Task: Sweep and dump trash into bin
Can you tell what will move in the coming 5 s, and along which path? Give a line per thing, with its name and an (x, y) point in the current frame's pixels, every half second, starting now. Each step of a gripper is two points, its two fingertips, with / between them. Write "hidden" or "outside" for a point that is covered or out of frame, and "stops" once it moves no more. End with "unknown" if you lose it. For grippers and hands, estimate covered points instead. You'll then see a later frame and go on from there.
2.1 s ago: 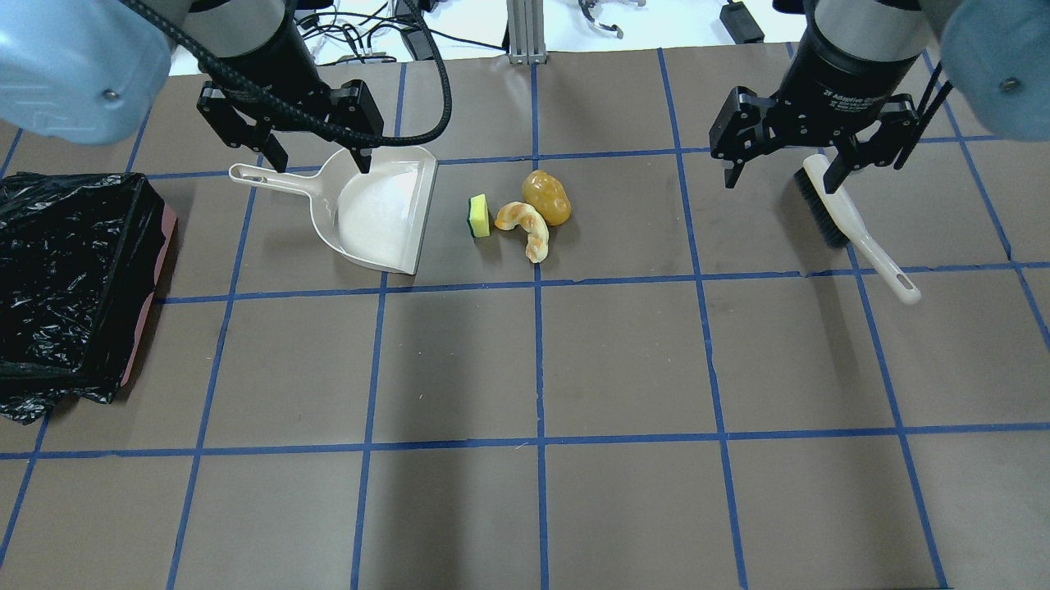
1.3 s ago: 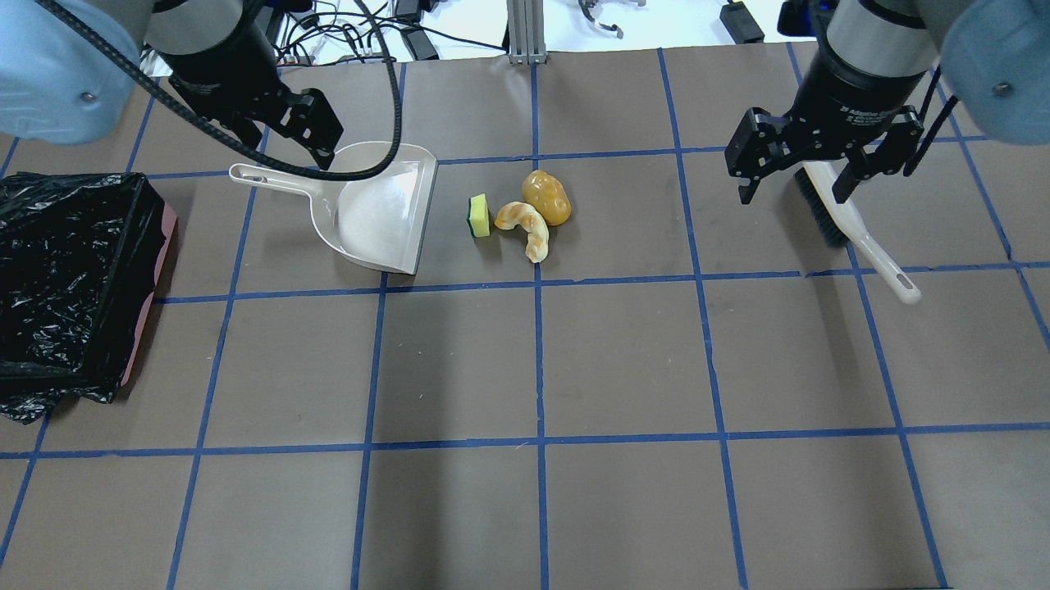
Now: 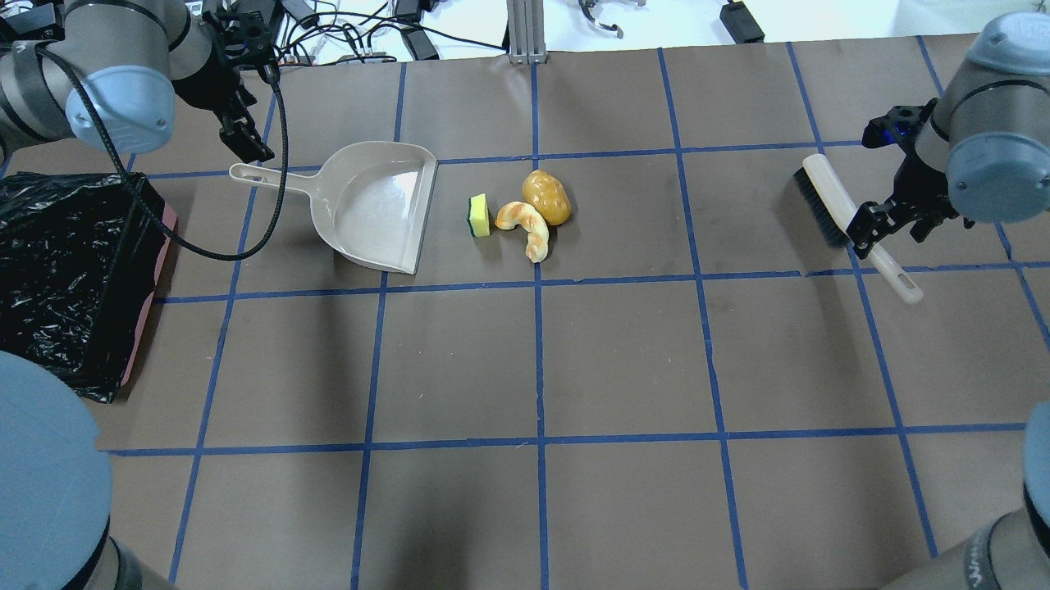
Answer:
white hand brush with black bristles: (847, 218) (847, 218) (846, 218) (845, 217) (847, 212) (820, 206) (747, 212) (650, 228) (610, 234) (585, 238) (565, 238)
robot's left gripper: (252, 109)/(269, 159) (235, 134)/(250, 183) (227, 153)/(229, 198) (249, 153)/(237, 196) (264, 155)/(248, 197) (264, 157)/(250, 201) (267, 164)/(254, 205) (266, 180)/(261, 196) stops
robot's right gripper: (859, 256)/(912, 241) (857, 281)/(906, 265) (869, 294)/(917, 278) (878, 293)/(911, 282) (889, 284)/(906, 279) (854, 279)/(873, 276) (754, 283)/(774, 281) (644, 294)/(662, 294) (603, 317)/(622, 316) (581, 312)/(599, 311) (568, 312)/(585, 312)

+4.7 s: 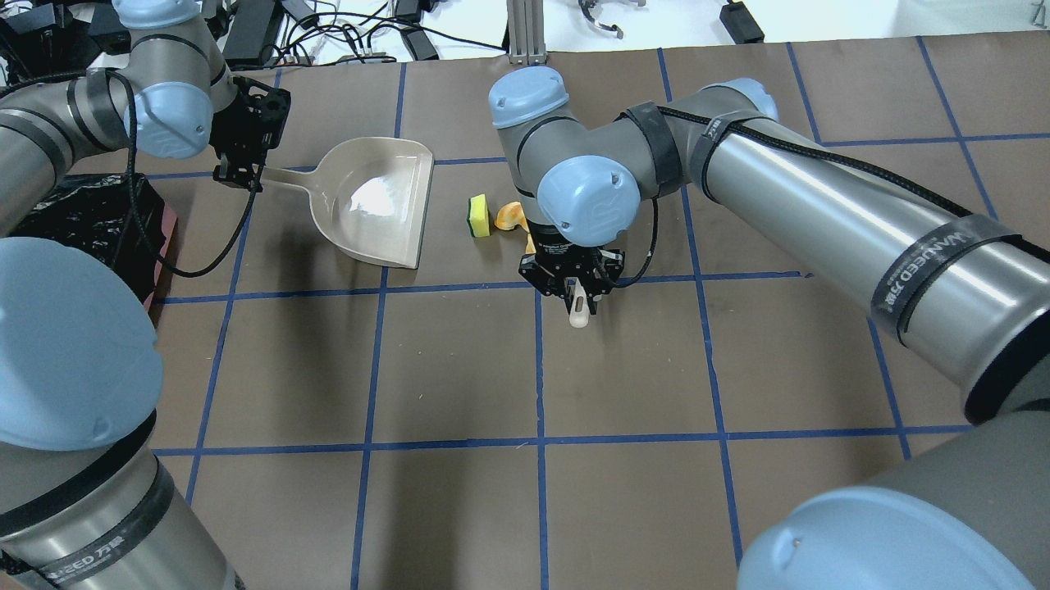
white hand brush with black bristles: (574, 239) (557, 237) (539, 234) (524, 234) (512, 235) (494, 238) (480, 241) (469, 243) (458, 244) (450, 242) (444, 238)
orange-brown potato: hidden hidden hidden hidden hidden hidden hidden (488, 176) (481, 173) (474, 169) (468, 166)
robot's right gripper: (575, 312)/(593, 312) (562, 312)/(579, 312) (538, 305)/(555, 306) (517, 307)/(534, 309) (501, 305)/(517, 308) (477, 308)/(493, 312) (459, 312)/(475, 316) (443, 313)/(458, 319) (428, 314)/(443, 320) (415, 309)/(429, 315) (407, 304)/(422, 310)

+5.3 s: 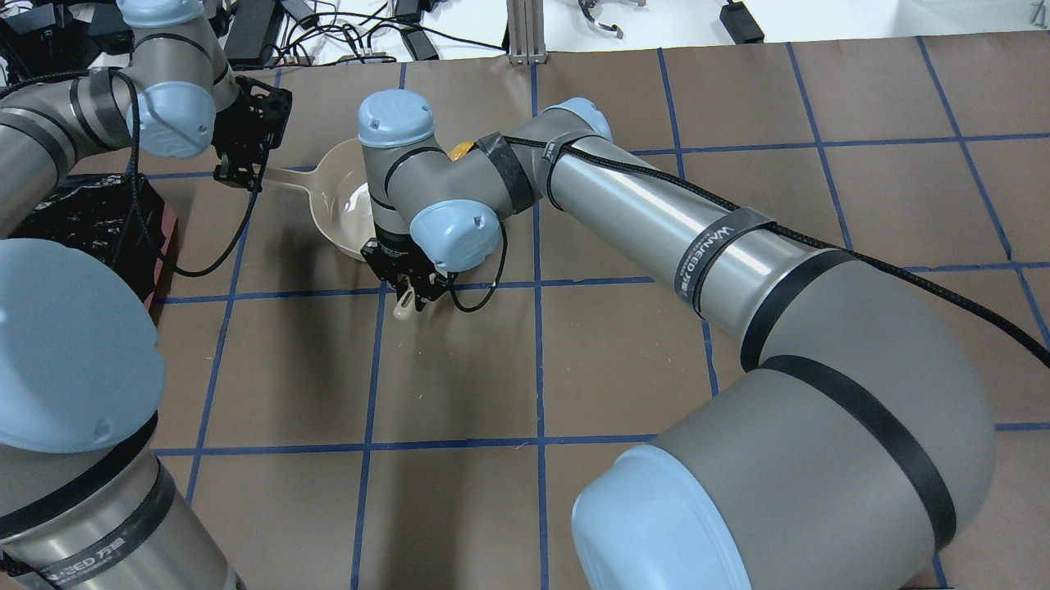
white hand brush with black bristles: (441, 236) (435, 235) (428, 235) (420, 233) (407, 233) (393, 232) (378, 232) (364, 231) (362, 228) (402, 218) (450, 205)
robot's right gripper: (405, 302)/(420, 308) (395, 300)/(410, 307) (384, 298)/(400, 304) (373, 292)/(389, 299) (359, 293)/(375, 301) (342, 292)/(357, 300) (328, 292)/(344, 301) (303, 285)/(319, 294) (297, 283)/(314, 292) (358, 283)/(375, 290) (440, 273)/(458, 276)

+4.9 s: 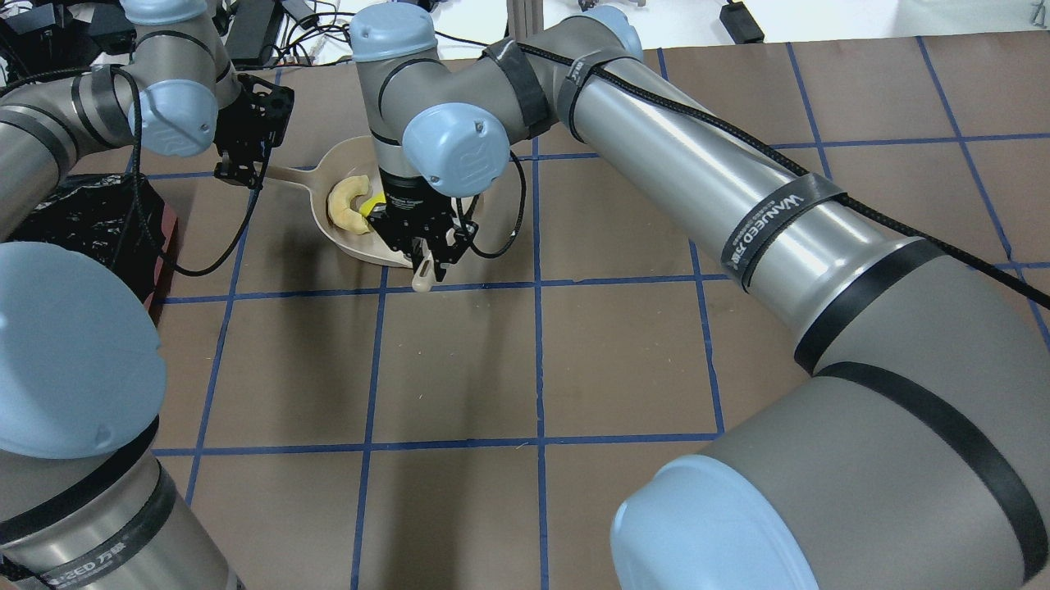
white hand brush with black bristles: (440, 206) (478, 199) (494, 194) (497, 189) (500, 184) (488, 192) (472, 202) (457, 212) (441, 217) (429, 220) (402, 225)
robot's right gripper: (419, 275)/(436, 279) (483, 273)/(500, 273) (511, 261)/(529, 258) (523, 256)/(540, 252) (518, 261)/(535, 257) (506, 272)/(523, 268) (485, 283)/(502, 279) (463, 289)/(480, 286) (438, 294)/(455, 291) (414, 298)/(431, 297) (385, 302)/(403, 302)

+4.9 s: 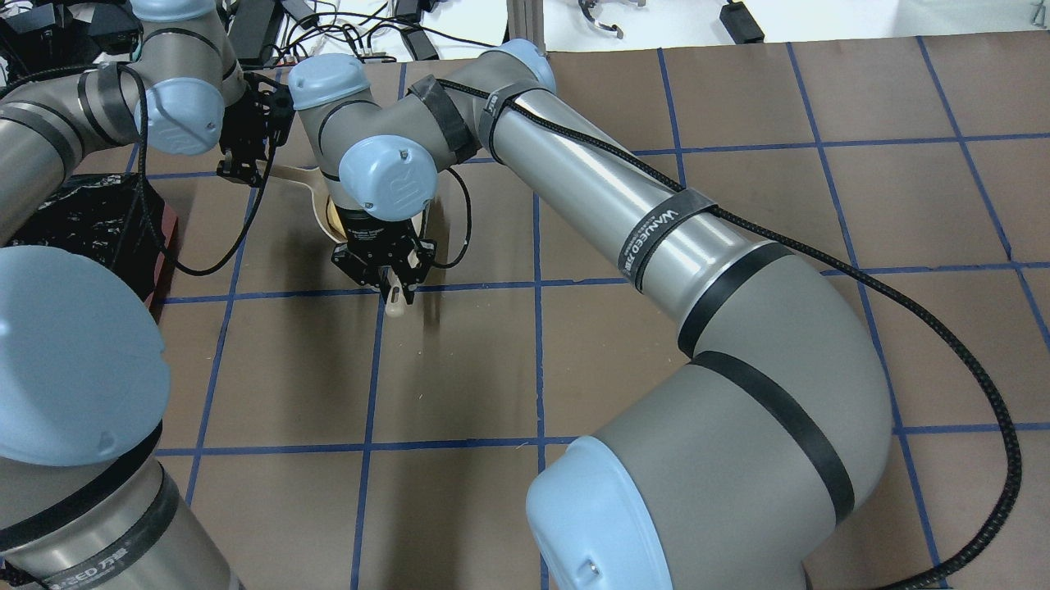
beige dustpan: (361, 198) (359, 198) (354, 195) (353, 192) (352, 189) (339, 178) (294, 170) (206, 169) (116, 180) (40, 212) (5, 241)
white hand brush with black bristles: (409, 225) (386, 226) (368, 224) (386, 223) (409, 218) (482, 196) (571, 184) (673, 179) (758, 181) (817, 183) (839, 187)
yellow-green sponge: hidden hidden hidden hidden hidden (364, 199) (319, 190) (232, 188) (143, 199) (51, 232) (3, 262)
curved croissant: (345, 205) hidden hidden hidden (341, 202) (329, 194) (282, 187) (193, 188) (100, 201) hidden hidden
orange-brown potato: hidden hidden hidden hidden hidden (368, 151) (321, 140) (236, 136) (148, 145) (53, 175) (3, 204)
robot's left gripper: (264, 172)/(259, 188) (264, 172)/(259, 188) (259, 173)/(255, 190) (259, 173)/(255, 190) (259, 172)/(255, 189) (249, 170)/(246, 186) (189, 166)/(187, 183) (57, 164)/(53, 183) outside outside outside
robot's right gripper: (393, 302)/(410, 301) (362, 300)/(380, 301) (341, 295)/(359, 297) (366, 300)/(384, 301) (403, 295)/(421, 295) (472, 281)/(491, 281) (586, 267)/(607, 267) (712, 258)/(734, 258) (807, 258)/(827, 258) (858, 256)/(878, 254) (865, 257)/(883, 254)

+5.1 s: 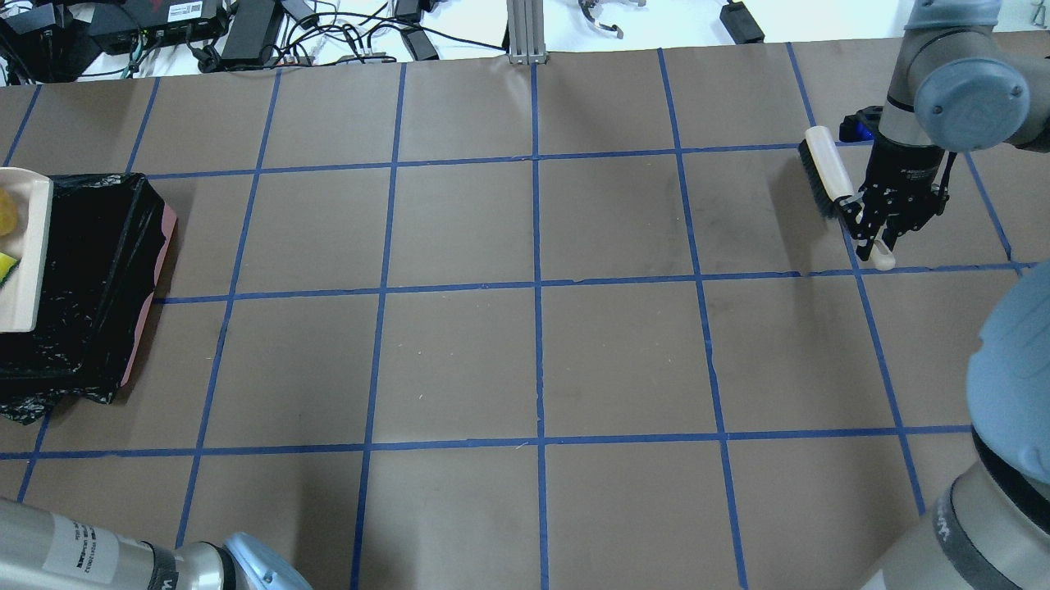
beige dustpan: (3, 247) (5, 256) (5, 261) (5, 261) (14, 237) (24, 211) (66, 181) (214, 133) (303, 144) (364, 184) (376, 198)
yellow-green sponge: (0, 269) (0, 274) (0, 277) (5, 272) (33, 275) (62, 278) (79, 280) (79, 280) (79, 280) hidden hidden
orange-brown potato: (0, 211) (0, 219) (4, 224) (10, 220) (43, 222) (79, 225) hidden (98, 226) stops
robot's left gripper: outside outside outside outside outside outside outside (89, 107)/(83, 129) (221, 140)/(216, 158) (272, 170)/(267, 185) (272, 168)/(267, 184)
robot's right gripper: (863, 258)/(881, 256) (860, 261)/(878, 259) (860, 263)/(878, 262) (859, 267)/(877, 265) (858, 270)/(876, 268) (857, 271)/(875, 270) (855, 272)/(874, 271) (855, 272)/(874, 271) (847, 272)/(883, 269) (843, 268)/(892, 264) (855, 232)/(924, 225)

